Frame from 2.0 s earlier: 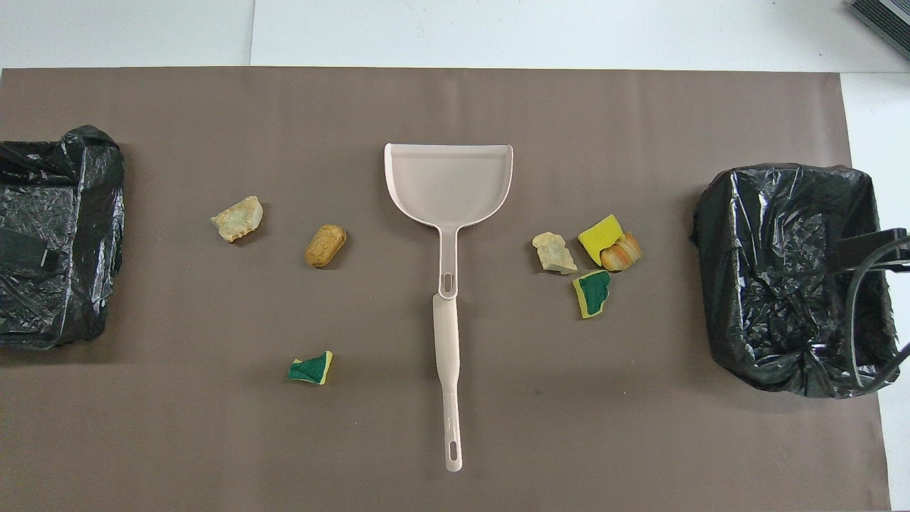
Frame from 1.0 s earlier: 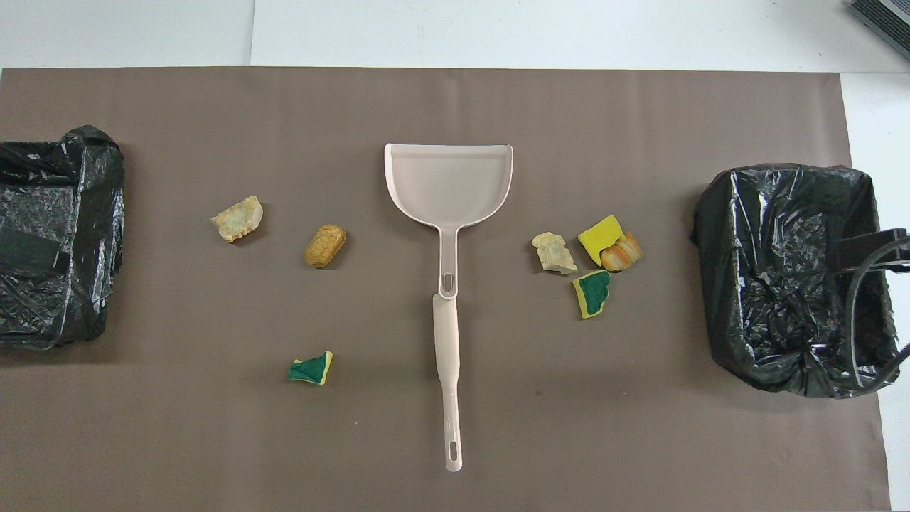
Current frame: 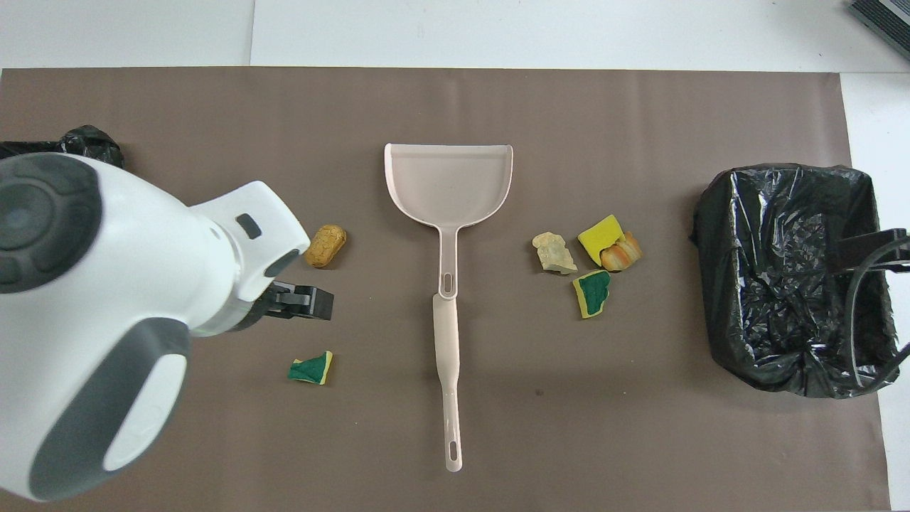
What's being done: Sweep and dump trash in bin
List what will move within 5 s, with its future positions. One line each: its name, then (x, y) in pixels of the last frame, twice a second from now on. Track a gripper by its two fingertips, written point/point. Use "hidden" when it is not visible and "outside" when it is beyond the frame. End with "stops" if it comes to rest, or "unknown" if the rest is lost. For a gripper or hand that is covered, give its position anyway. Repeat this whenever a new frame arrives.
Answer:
pale pink hand brush: (448, 378) (448, 378) (448, 378) (448, 378) (448, 378) (423, 367) (348, 333) (286, 282) (276, 247) (289, 204) (303, 164)
small brown bread roll: (326, 245) (326, 245) (326, 245) (326, 245) (326, 245) (325, 243) (322, 240) (318, 229) (319, 224) (329, 217) (346, 203)
robot's left gripper: (355, 318)/(284, 312) (441, 377)/(379, 371) (476, 411)/(420, 408) (471, 417)/(421, 414) (454, 413)/(439, 412) (418, 430)/(402, 430) (354, 371)/(338, 374) (301, 314)/(285, 318) (308, 246)/(295, 254) (313, 222)/(303, 231) (330, 176)/(321, 186)
robot's right gripper: outside/(833, 264) outside/(833, 264) outside/(833, 264) outside/(833, 264) outside/(833, 264) (846, 264)/(763, 259) (677, 217)/(610, 206) (538, 229)/(482, 213) (468, 263)/(415, 255) (474, 265)/(424, 266) (460, 264)/(442, 264)

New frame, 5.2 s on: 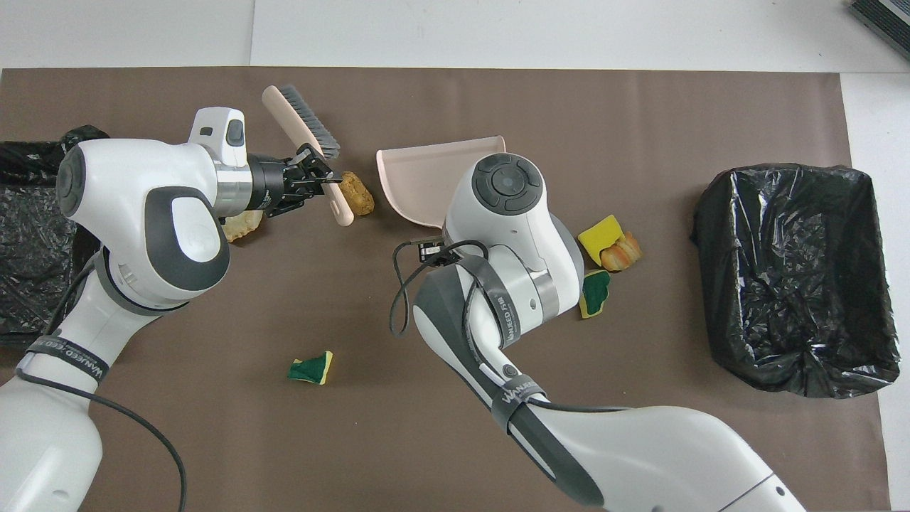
pale pink dustpan: (446, 196) (485, 186) (507, 231) (495, 292) (480, 310) (464, 323) (455, 327) (457, 329) (459, 337) (450, 342) (445, 338)
pale pink hand brush: (309, 149) (342, 157) (363, 185) (342, 250) (317, 279) (292, 296) (254, 240) (210, 196) (208, 188) (237, 229) (276, 281)
pale bread chunk with striped crust: (237, 219) (237, 219) hidden (237, 219) (237, 219) (237, 219) hidden (237, 219) (239, 223) (258, 252) (297, 302)
small brown bread roll: (355, 193) (358, 198) (351, 201) (325, 244) hidden hidden (299, 310) (299, 310) (299, 310) (301, 317) (311, 340)
robot's left gripper: (337, 175)/(329, 184) (368, 177)/(360, 186) (397, 210)/(387, 218) (368, 272)/(358, 282) (343, 338)/(331, 348) (311, 315)/(297, 323) (226, 260)/(209, 258) (170, 220)/(157, 211) (176, 220)/(167, 209) (203, 267)/(196, 256) (254, 318)/(243, 308)
robot's right gripper: (469, 259)/(451, 261) (559, 248)/(542, 256) (596, 274)/(590, 292) (590, 303)/(586, 322) (564, 326)/(562, 345) (551, 346)/(545, 364) (542, 340)/(538, 358) (544, 340)/(541, 358) (539, 354)/(535, 372) (535, 350)/(532, 369) (531, 350)/(527, 368)

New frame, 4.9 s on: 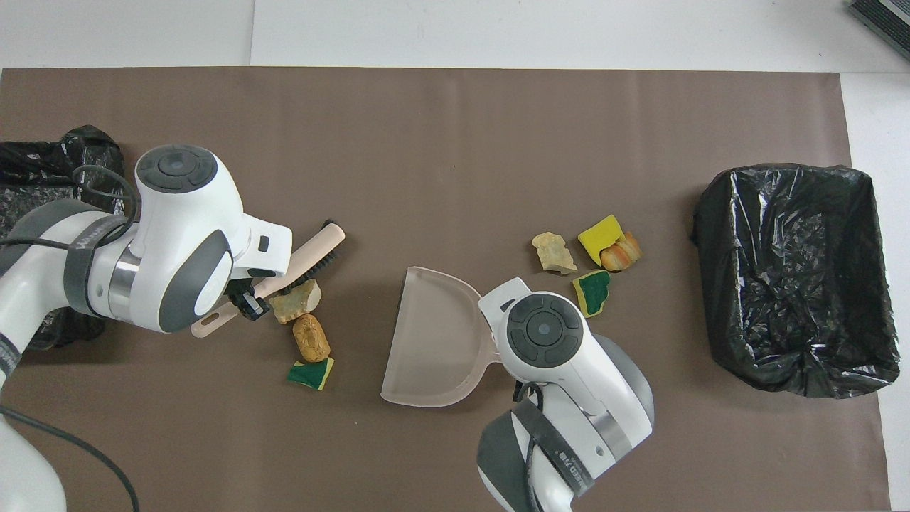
pale pink hand brush: (274, 277) (280, 293) (243, 331) (251, 371) (288, 376) (374, 365) (388, 374) (349, 399) (336, 404) (383, 390) (391, 391)
pale bread chunk with striped crust: (296, 300) (301, 309) (300, 309) (300, 309) (304, 308) (391, 292) (421, 299) (442, 305) stops
small brown bread roll: (310, 337) (316, 347) (316, 347) (316, 347) (320, 346) (404, 330) (431, 340) (452, 368) stops
green and yellow sponge wedge: (311, 374) (313, 383) (313, 383) (313, 383) (321, 383) hidden hidden hidden (367, 357) (405, 350) (409, 350)
robot's left gripper: (245, 307)/(236, 296) (247, 334)/(233, 327) (239, 376)/(221, 375) (253, 423)/(237, 428) (320, 402)/(306, 408) (397, 399)/(382, 402) (418, 415)/(402, 417) (355, 442)/(339, 448) (361, 434)/(346, 441) (402, 424)/(387, 427) (393, 431)/(376, 433)

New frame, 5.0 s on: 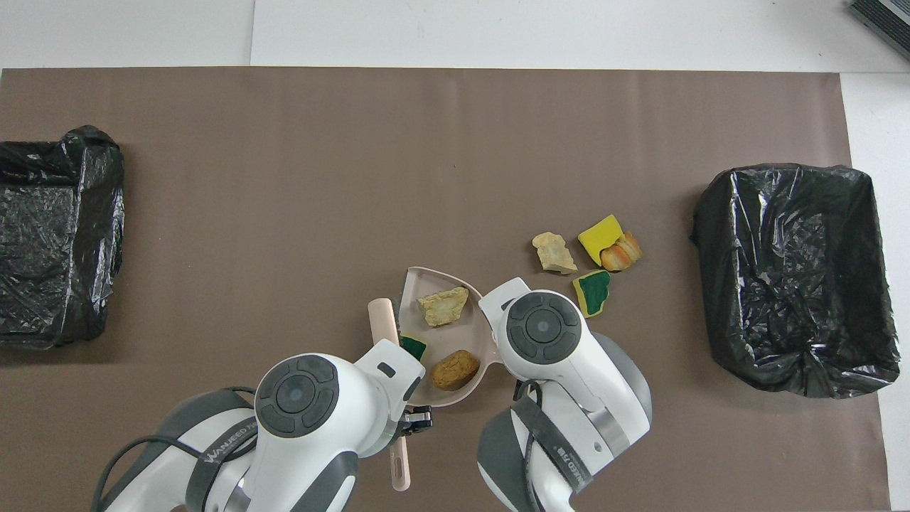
pale pink dustpan: (445, 338) (459, 328) (484, 313) (659, 274) (782, 255) (871, 257) (903, 259) (895, 267) stops
pale pink hand brush: (391, 391) (349, 407) (344, 426) (391, 478) (394, 477) stops
pale bread chunk with striped crust: (444, 306) (456, 294) (480, 278) (643, 235) (760, 216) (856, 217) (887, 219) (864, 228) (846, 237) (791, 245) (779, 246)
small brown bread roll: (454, 370) (467, 360) (493, 346) (661, 312) (762, 293) hidden hidden (813, 324) (819, 320) stops
green and yellow sponge wedge: (409, 350) (422, 344) (446, 331) (614, 296) (736, 278) (848, 282) (878, 283) (829, 283) (811, 284) stops
robot's left gripper: (391, 431)/(375, 433) (352, 448)/(335, 449) (372, 496)/(356, 496) outside outside (427, 483)/(392, 486) (414, 375)/(350, 373) (265, 294)/(183, 284) (160, 269)/(68, 257) (135, 249)/(45, 234) (104, 252)/(12, 240)
robot's right gripper: (531, 350)/(528, 368) (548, 336)/(544, 354) (631, 311)/(628, 330) (794, 285)/(793, 306) outside outside outside outside outside outside outside

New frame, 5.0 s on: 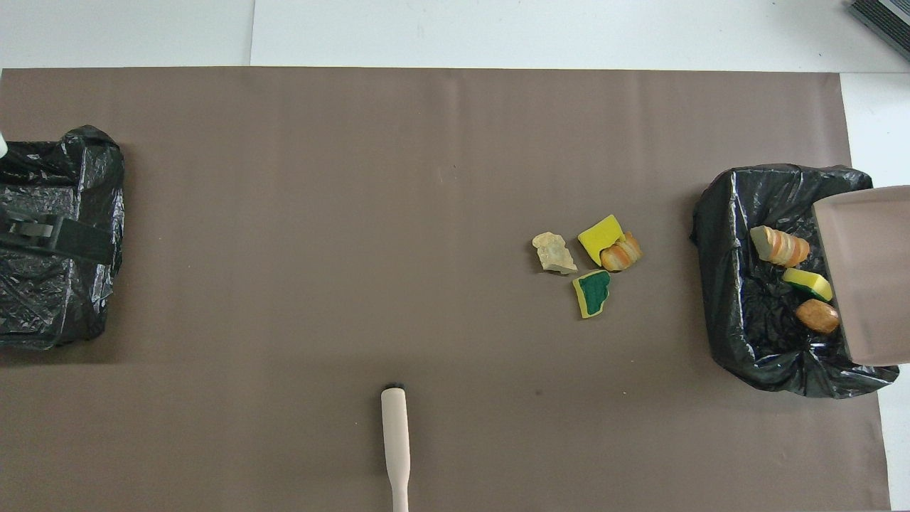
pale pink dustpan: (896, 273) (725, 223) (706, 220) (537, 204) (444, 199) (423, 211) (419, 213) (412, 218) stops
robot's left gripper: (104, 252)/(12, 240) (102, 251)/(10, 239) (99, 251)/(7, 239) (99, 251)/(7, 240) (102, 254)/(10, 242) (106, 264)/(17, 250) (106, 264)/(17, 248) (116, 266)/(30, 246) (197, 239)/(117, 221) (375, 233)/(312, 229) (416, 246)/(360, 244)
robot's right gripper: outside (844, 242)/(837, 266) (623, 270)/(607, 284) (490, 268)/(471, 273) (436, 276)/(418, 277) (425, 280)/(407, 279) (423, 283)/(405, 283) (461, 267)/(409, 269) (499, 294)/(438, 299) (467, 446)/(405, 459) (447, 502)/(389, 511)

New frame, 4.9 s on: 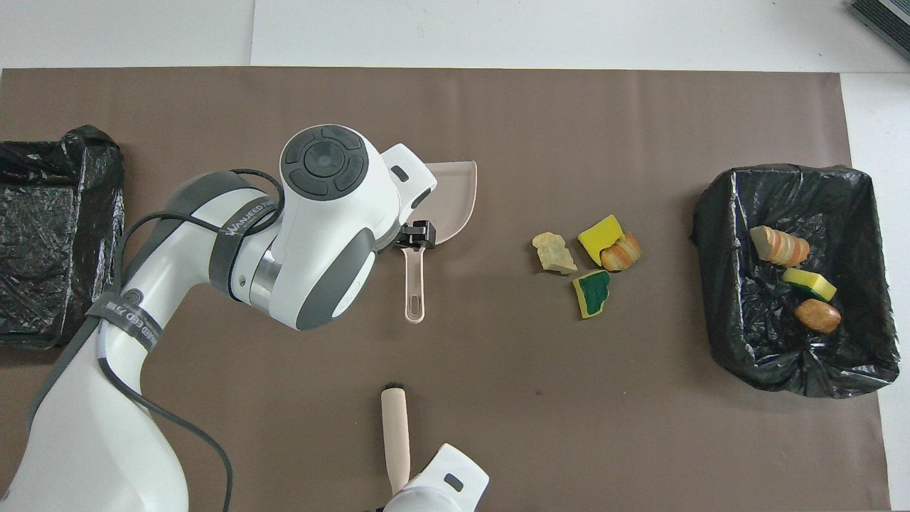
pale pink dustpan: (412, 218) (412, 218) (410, 216) (406, 212) (399, 210) (398, 214) (393, 248) (382, 273) (381, 291) stops
pale pink hand brush: (397, 472) (397, 472) (403, 471) (416, 469) (492, 438) (555, 402) (634, 315) (646, 285) (534, 305) (455, 332) (525, 346)
pale bread chunk: (553, 253) (553, 253) (553, 253) (553, 253) (553, 253) (553, 253) (553, 253) (553, 253) (474, 287) (415, 320) (415, 322)
yellow sponge piece: (600, 236) (600, 236) (600, 236) (600, 236) (600, 236) (600, 236) (600, 236) (600, 236) (493, 263) (420, 293) (416, 294)
orange striped bread piece: (621, 253) (621, 253) (621, 253) (621, 253) (621, 253) (621, 253) (621, 253) (620, 254) (511, 281) (431, 305) (429, 308)
green sponge piece with yellow edge: (591, 293) (591, 293) (591, 293) (591, 293) (591, 293) (591, 293) (591, 293) (591, 293) (519, 323) hidden (499, 338)
robot's left gripper: (413, 243)/(356, 240) (433, 259)/(380, 258) (431, 263)/(390, 262) (408, 256)/(391, 255) (375, 256)/(358, 249) (355, 273)/(344, 258) (331, 284)/(325, 267) (327, 306)/(323, 288) (325, 312)/(321, 294) stops
robot's right gripper: (451, 500)/(391, 511) (439, 505)/outside (419, 511)/outside (428, 509)/(413, 511) (523, 483)/(506, 483) (639, 373)/(622, 375) (677, 315)/(662, 318) (624, 320)/(610, 322) (540, 343)/(526, 345) (463, 370)/(449, 371) (536, 369)/(520, 371)

